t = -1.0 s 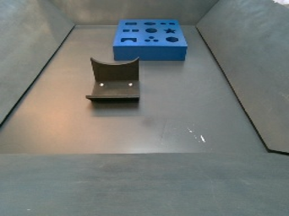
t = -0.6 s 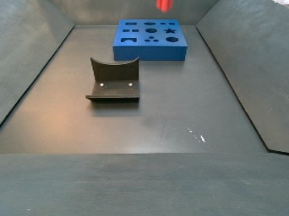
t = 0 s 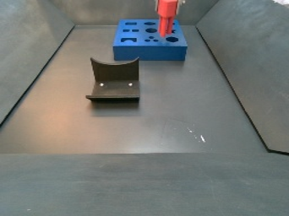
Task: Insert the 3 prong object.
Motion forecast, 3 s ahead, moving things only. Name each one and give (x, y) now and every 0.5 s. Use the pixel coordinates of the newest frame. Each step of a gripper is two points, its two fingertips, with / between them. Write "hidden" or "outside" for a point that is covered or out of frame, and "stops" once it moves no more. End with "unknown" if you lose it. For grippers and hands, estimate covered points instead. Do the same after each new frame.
red three-prong peg: (167, 16) (165, 18) (156, 20) (154, 20) (151, 21) (155, 27) (155, 35)
robot gripper: (157, 11)/(177, 14) (154, 14)/(175, 18) (146, 16)/(165, 20) (146, 16)/(163, 22) (146, 16)/(158, 23) (150, 23)/(162, 29) (151, 31)/(162, 37)

